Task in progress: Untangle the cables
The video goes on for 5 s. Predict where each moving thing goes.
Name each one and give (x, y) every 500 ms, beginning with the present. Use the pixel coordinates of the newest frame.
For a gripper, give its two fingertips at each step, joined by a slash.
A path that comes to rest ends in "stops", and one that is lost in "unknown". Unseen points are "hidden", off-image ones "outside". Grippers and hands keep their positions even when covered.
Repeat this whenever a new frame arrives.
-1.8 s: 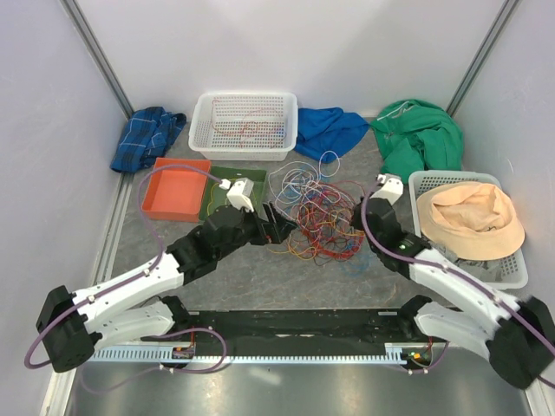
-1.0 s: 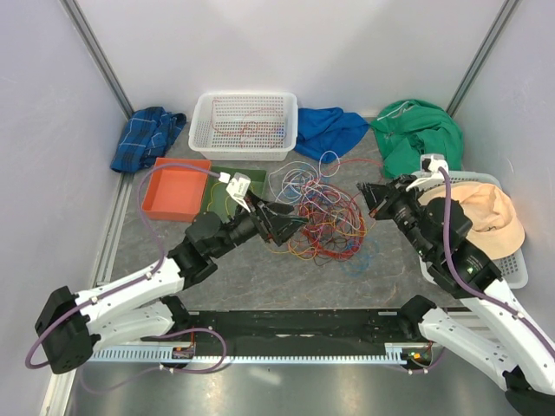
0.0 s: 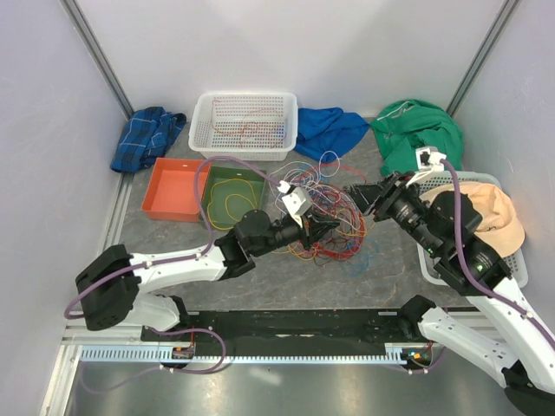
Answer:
thin red cable: (331, 186) (288, 143) (276, 98) (264, 86) (265, 93) (265, 119) (285, 126) (270, 107) (262, 97) (252, 97) (252, 127)
robot's left gripper: (339, 221)/(339, 221) (306, 133)/(306, 133) (286, 55)/(286, 55) (281, 25)/(281, 25) (286, 32)/(286, 32) (282, 68)/(282, 68) (276, 149)/(276, 149) (260, 114)/(260, 114) (244, 74)/(244, 74) (237, 82)/(237, 82) (219, 87)/(241, 76)
robot's right gripper: (347, 185)/(356, 184) (368, 189)/(393, 190) (350, 208)/(376, 208) (319, 203)/(342, 199) (302, 190)/(321, 186) (299, 173)/(299, 173) (311, 120)/(311, 120) (289, 101)/(289, 101) (278, 92)/(278, 92) (256, 86)/(256, 86) (256, 101)/(275, 105)

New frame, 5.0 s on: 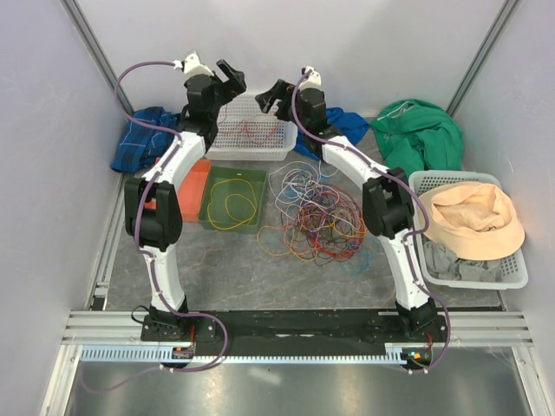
robot's left gripper: (220, 87)/(241, 75) (232, 99)/(250, 81) (255, 134)/(276, 116) (285, 198)/(314, 193) (283, 225)/(311, 217) (296, 241)/(322, 238) (316, 242)/(329, 242) (318, 219)/(318, 219) (316, 214)/(316, 214) (320, 209)/(320, 209) (326, 212)/(326, 212)
robot's right gripper: (259, 97)/(279, 102) (264, 123)/(287, 127) (301, 149)/(326, 154) (335, 195)/(362, 202) (357, 210)/(385, 219) (348, 218)/(376, 225) (350, 223)/(378, 229) (351, 221)/(378, 226) (339, 218)/(360, 216) (316, 233)/(327, 226) (308, 231)/(319, 225)

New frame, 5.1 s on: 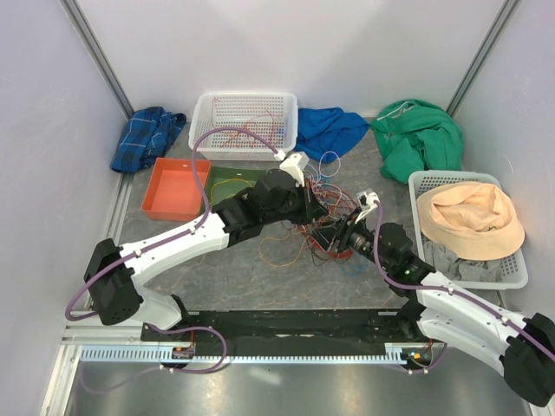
thin pink cable: (328, 215) (328, 215) (338, 206) (337, 207) (335, 208) (327, 194) (313, 125) (310, 100) (277, 66) (264, 74) (251, 84)
robot's left gripper: (327, 212)/(327, 212) (318, 208)/(326, 209) (277, 214)/(294, 217) (301, 208)/(312, 216) (321, 207)/(329, 215) (313, 182)/(313, 182) (299, 117)/(299, 117) (298, 66)/(298, 66) (282, 32)/(282, 32) (253, 23)/(253, 23) (244, 17)/(244, 17)
robot's right gripper: (308, 230)/(319, 224) (329, 212)/(329, 212) (363, 187)/(363, 187) (356, 193)/(356, 193) (352, 195)/(352, 195) (352, 200)/(373, 198) (350, 206)/(372, 203) (330, 213)/(351, 208) (309, 208)/(327, 202) (320, 204)/(338, 199) (317, 208)/(336, 204)

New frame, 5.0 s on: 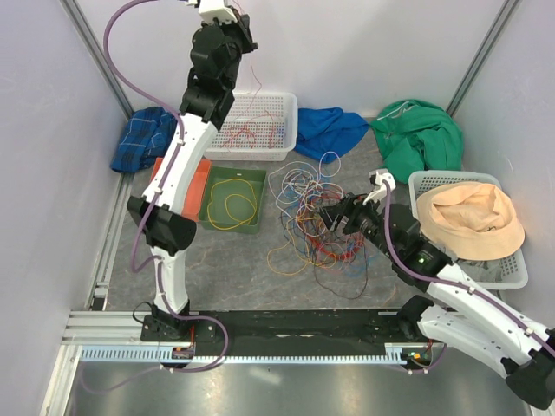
thin pink cable: (251, 82) (250, 112) (247, 121) stops
robot's left gripper: (245, 16)/(245, 16) (237, 49)/(242, 47) (222, 88)/(247, 78) (285, 158)/(313, 155) (323, 232)/(350, 238) (320, 252)/(337, 254) (324, 233)/(324, 233) (326, 214)/(326, 214) (326, 217)/(326, 217) (318, 206)/(318, 206) (316, 205)/(316, 205)
robot's right gripper: (317, 207)/(336, 204) (314, 216)/(333, 213) (315, 216)/(333, 213) (339, 209)/(358, 211) (358, 216)/(377, 220) (357, 220)/(377, 224) (361, 221)/(382, 225) (351, 215)/(368, 214) (345, 212)/(361, 208) (360, 209)/(378, 207) (333, 223)/(347, 218)

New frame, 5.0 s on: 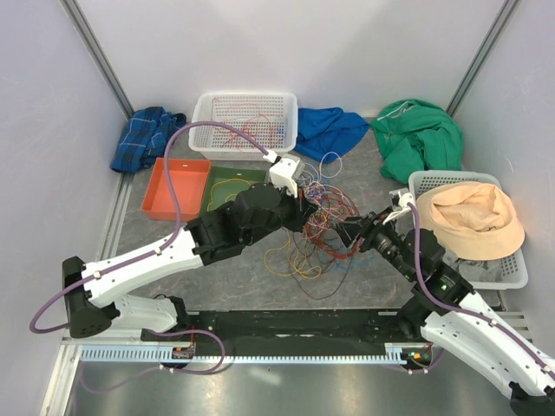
thin pink cable: (330, 220) (334, 219) (337, 213) (341, 206) (340, 204) (322, 185) (285, 131) (256, 80) (257, 93) (251, 115) (250, 124)
robot's left gripper: (316, 205)/(316, 205) (311, 206)/(314, 207) (271, 199)/(302, 207) (307, 202)/(329, 224) (329, 209)/(348, 232) (337, 210)/(337, 210) (290, 96)/(290, 96) (259, 23)/(259, 23) (245, 0)/(245, 0) (236, 55)/(236, 55) (225, 87)/(246, 72)
robot's right gripper: (332, 222)/(346, 218) (344, 207)/(344, 207) (371, 189)/(371, 189) (364, 186)/(364, 186) (355, 189)/(355, 189) (354, 193)/(376, 188) (376, 194)/(401, 194) (356, 209)/(380, 209) (345, 221)/(369, 222) (337, 227)/(361, 228) (328, 229)/(350, 230)

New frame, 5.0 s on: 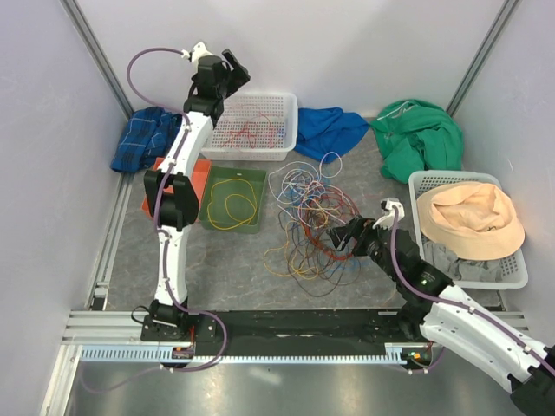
robot's left gripper: (225, 87)/(246, 72) (231, 97)/(248, 79) (233, 124)/(248, 103) (222, 126)/(235, 104) (278, 127)/(305, 115) (280, 204)/(310, 202) (276, 241)/(304, 243) (283, 254)/(297, 255) (285, 257)/(285, 257) (300, 224)/(300, 224) (302, 219)/(302, 219)
robot's right gripper: (328, 229)/(350, 230) (337, 230)/(356, 232) (336, 235)/(356, 237) (334, 234)/(353, 235) (333, 234)/(353, 235) (343, 221)/(368, 224) (347, 224)/(373, 229) (349, 229)/(374, 234) (349, 229)/(374, 234) (352, 223)/(373, 222) (324, 234)/(337, 225)

